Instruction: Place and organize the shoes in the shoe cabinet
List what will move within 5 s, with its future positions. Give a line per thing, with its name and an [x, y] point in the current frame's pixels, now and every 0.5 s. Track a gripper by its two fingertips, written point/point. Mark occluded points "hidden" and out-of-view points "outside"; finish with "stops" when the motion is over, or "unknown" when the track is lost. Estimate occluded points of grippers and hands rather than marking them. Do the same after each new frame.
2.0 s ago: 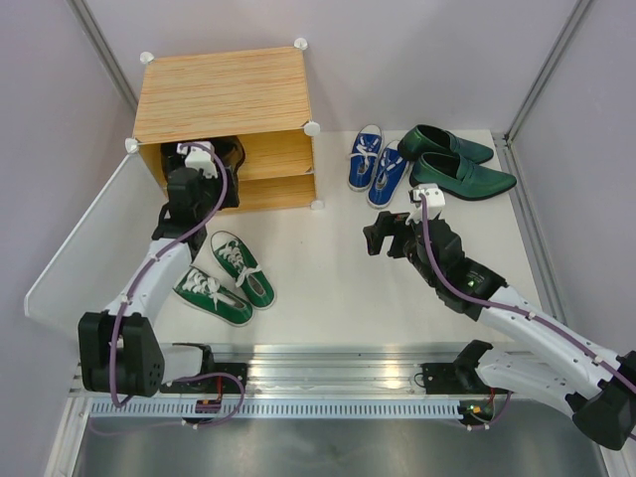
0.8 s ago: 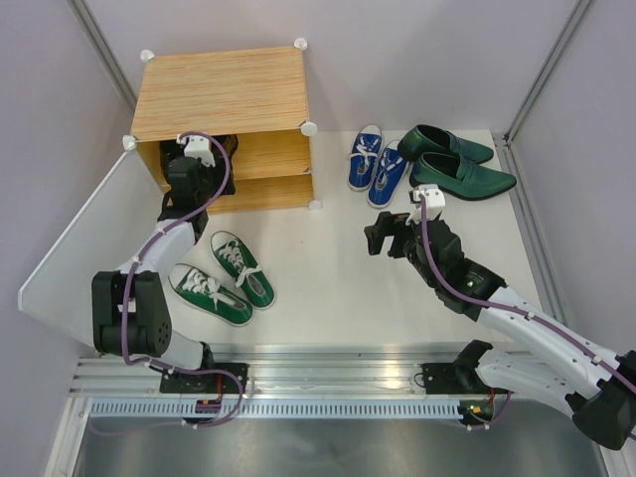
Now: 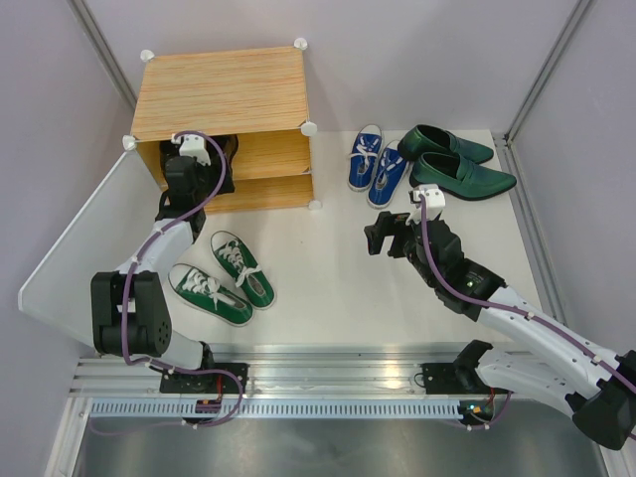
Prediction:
robot's left gripper: [196, 174]/[228, 172] [199, 174]/[225, 172] [197, 168]/[223, 166] [200, 167]/[225, 165] [199, 165]/[225, 163] [199, 165]/[224, 163] [197, 166]/[222, 163] [193, 167]/[218, 163] [188, 170]/[214, 165] [182, 173]/[213, 166] [180, 175]/[212, 168]

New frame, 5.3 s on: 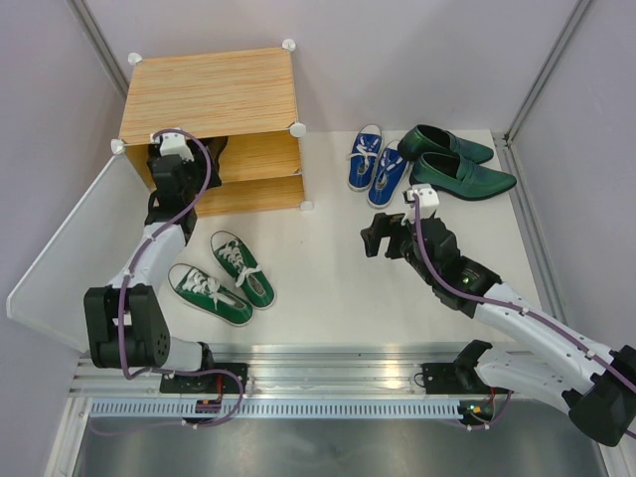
robot's left gripper: [178, 173]/[211, 166] [186, 189]/[207, 183] [199, 195]/[206, 194] [199, 186]/[204, 184] [200, 183]/[205, 181] [200, 181]/[205, 179] [193, 184]/[211, 180] [199, 196]/[206, 195] [203, 201]/[215, 198] [183, 201]/[214, 191] [185, 223]/[218, 214]
robot's right gripper: [364, 231]/[397, 226] [364, 230]/[397, 225] [363, 231]/[396, 226] [363, 232]/[395, 226] [362, 232]/[395, 226] [363, 232]/[396, 226] [363, 232]/[395, 226] [362, 232]/[395, 227] [364, 234]/[398, 229] [382, 228]/[417, 229] [375, 226]/[409, 226]

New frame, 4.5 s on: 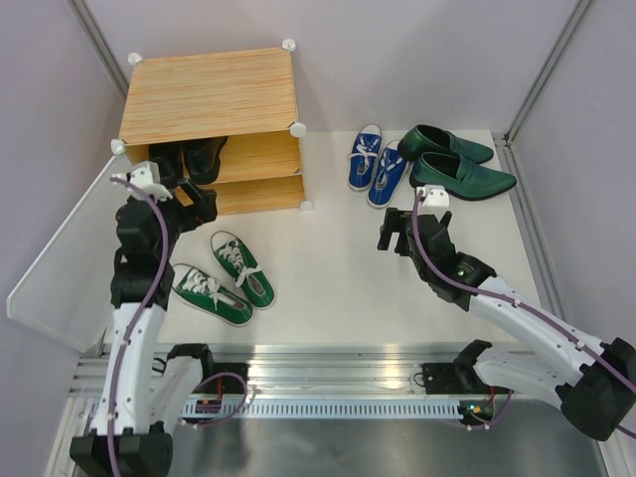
blue sneaker: [365, 158] [365, 158] [364, 158] [363, 163] [362, 168] [359, 202] [331, 258] [330, 273] [330, 273] [326, 274] [306, 272]
robot's left gripper: [181, 201]/[213, 191] [185, 223]/[218, 214] [189, 230]/[221, 222] [193, 230]/[225, 225] [186, 231]/[219, 223] [173, 235]/[205, 221] [165, 238]/[194, 218] [169, 238]/[198, 220] [170, 238]/[199, 220] [164, 241]/[193, 222] [156, 246]/[186, 224]
robot's right gripper: [383, 228]/[418, 230] [374, 223]/[408, 224] [357, 175]/[378, 177] [356, 175]/[373, 178] [365, 176]/[365, 176] [368, 215]/[368, 215] [342, 279]/[343, 279] [337, 287]/[360, 275] [334, 292]/[356, 278] [340, 287]/[340, 287] [319, 271]/[319, 271]

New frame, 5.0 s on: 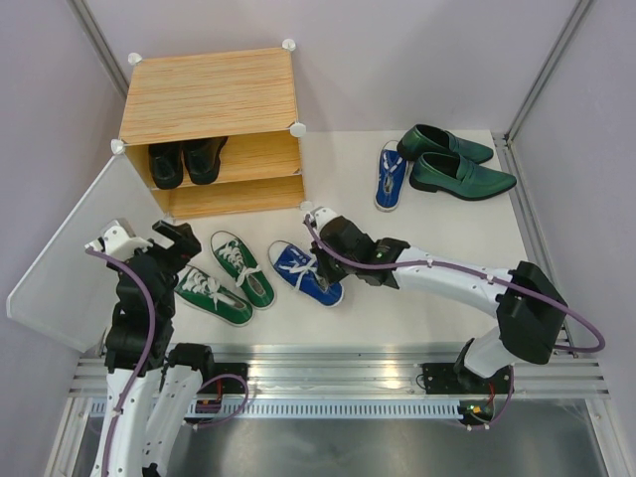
blue sneaker: [306, 272] [276, 233] [266, 201] [259, 181] [255, 169] [245, 164] stops
robot's left gripper: [156, 246]/[186, 224] [154, 249]/[183, 227] [157, 249]/[187, 227] [160, 248]/[191, 227] [162, 247]/[193, 227] [164, 247]/[194, 227] [164, 247]/[194, 227] [165, 247]/[195, 227] [174, 245]/[206, 228] [190, 237]/[223, 226] [213, 227]/[244, 216]
robot's right gripper: [319, 270]/[319, 270] [287, 223]/[287, 223] [281, 200]/[281, 200] [270, 181]/[270, 181] [265, 172]/[265, 172] [256, 166]/[256, 166] [243, 157]/[254, 161] [236, 158]/[253, 163] [248, 156]/[267, 158] [320, 200]/[341, 192] [363, 225]/[388, 220]

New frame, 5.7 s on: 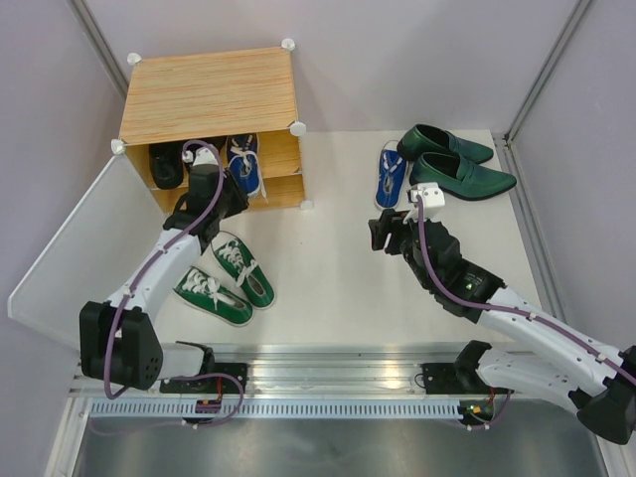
blue sneaker: [243, 160] [244, 153] [244, 147] stops
robot's left gripper: [236, 198]/[246, 195] [235, 181]/[244, 178] [231, 171]/[240, 168] [230, 164]/[239, 162] [229, 164]/[238, 161] [219, 174]/[244, 166] [210, 184]/[239, 179] [216, 221]/[245, 217] stops
robot's right gripper: [371, 220]/[396, 217] [371, 220]/[396, 217] [370, 221]/[395, 218] [368, 222]/[394, 219] [368, 223]/[393, 220] [368, 223]/[394, 219] [371, 222]/[398, 220] [389, 206]/[415, 211] [389, 201]/[412, 207] [380, 195]/[395, 197] [376, 195]/[396, 198]

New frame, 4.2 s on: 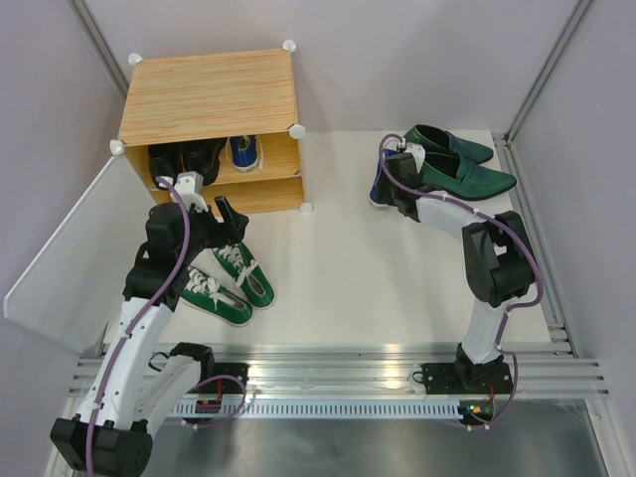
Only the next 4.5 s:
blue sneaker: [387, 175] [385, 175] [385, 175] [383, 186] [379, 200] [339, 249] [330, 269] stops
robot's right gripper: [383, 192]/[404, 196] [379, 198]/[396, 200] [374, 190]/[393, 193] [385, 189]/[385, 189] [385, 206]/[385, 206] [339, 277]/[339, 277] [335, 288]/[350, 277] [332, 285]/[349, 273] [333, 277]/[339, 274] [334, 275]/[334, 275]

